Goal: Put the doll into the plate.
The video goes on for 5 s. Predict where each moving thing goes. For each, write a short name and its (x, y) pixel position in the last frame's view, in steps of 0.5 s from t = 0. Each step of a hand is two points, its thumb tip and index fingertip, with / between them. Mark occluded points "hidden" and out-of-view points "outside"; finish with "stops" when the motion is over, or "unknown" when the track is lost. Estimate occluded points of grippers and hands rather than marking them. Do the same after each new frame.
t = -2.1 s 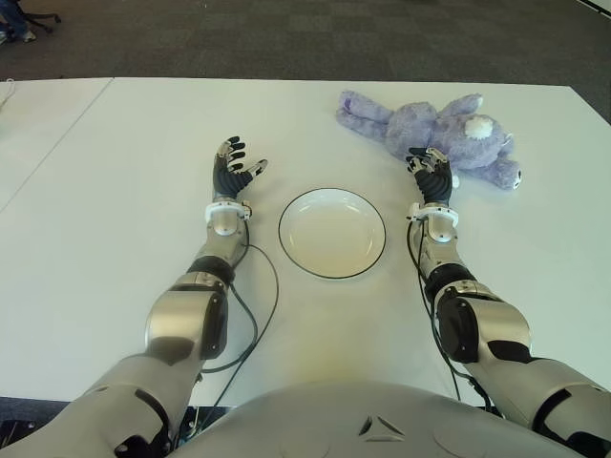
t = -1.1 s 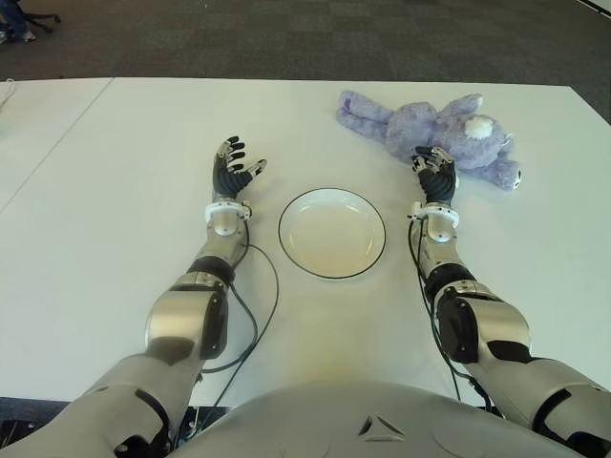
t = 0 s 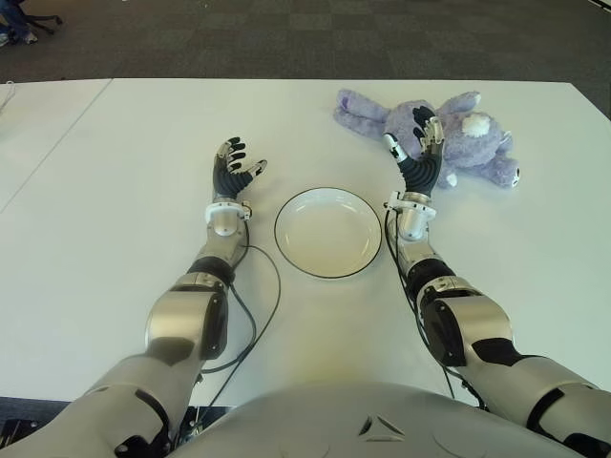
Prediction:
right robot hand: (387, 135)/(415, 110) (374, 134)/(405, 103) (394, 119)/(426, 86) (413, 107)/(446, 69) (416, 91)/(453, 39) (427, 93)/(458, 36) (443, 120)/(460, 71) (465, 137)/(478, 93) (465, 171)/(478, 124) (466, 172)/(482, 128) (459, 170)/(476, 130)

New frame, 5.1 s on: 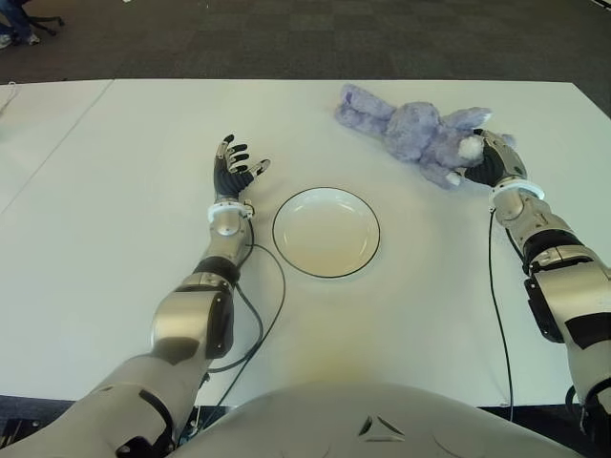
purple plush bunny: (431, 138) (428, 138) (422, 136) (408, 126) (394, 106) (391, 83) (387, 73) (375, 99) (318, 141) (282, 183) (267, 207)
right robot hand: (457, 170)/(475, 131) (453, 166)/(470, 132) (454, 158)/(470, 123) (450, 145)/(464, 102) (448, 126)/(462, 68) (459, 110)/(480, 33) (466, 108)/(495, 13) (454, 135)/(486, 42) (409, 167)/(422, 81) (374, 191)/(366, 116) (358, 206)/(340, 139)

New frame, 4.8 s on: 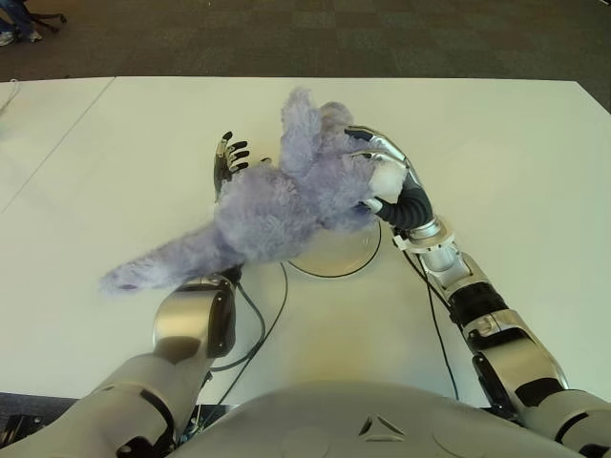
purple plush bunny: (272, 201) (260, 216) (262, 219) (264, 221) (264, 219) (264, 217) (268, 213) stops
right robot hand: (363, 199)/(347, 131) (351, 215)/(329, 152) (347, 214)/(328, 158) (349, 218)/(330, 168) (345, 232)/(331, 172) (351, 240)/(329, 165) (362, 217)/(341, 148) (385, 181)/(370, 115) (463, 130)/(429, 46) (477, 114)/(456, 51) (471, 108)/(472, 77)

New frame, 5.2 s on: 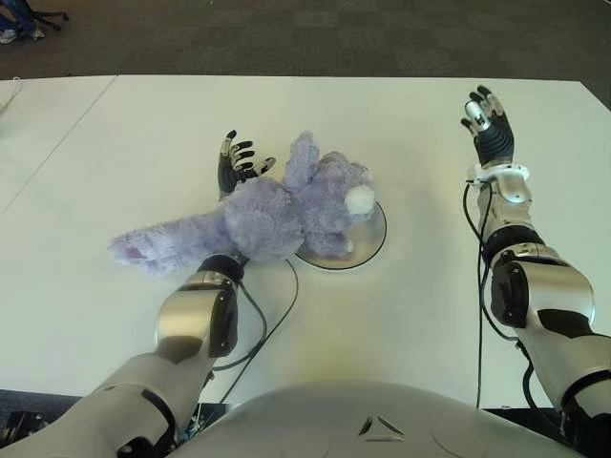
right robot hand: (469, 105)/(479, 88) (455, 138)/(477, 129) (453, 146)/(481, 137) (443, 151)/(475, 139) (425, 158)/(459, 141) (415, 164)/(448, 142) (410, 167)/(442, 143) (408, 169)/(439, 144) stops

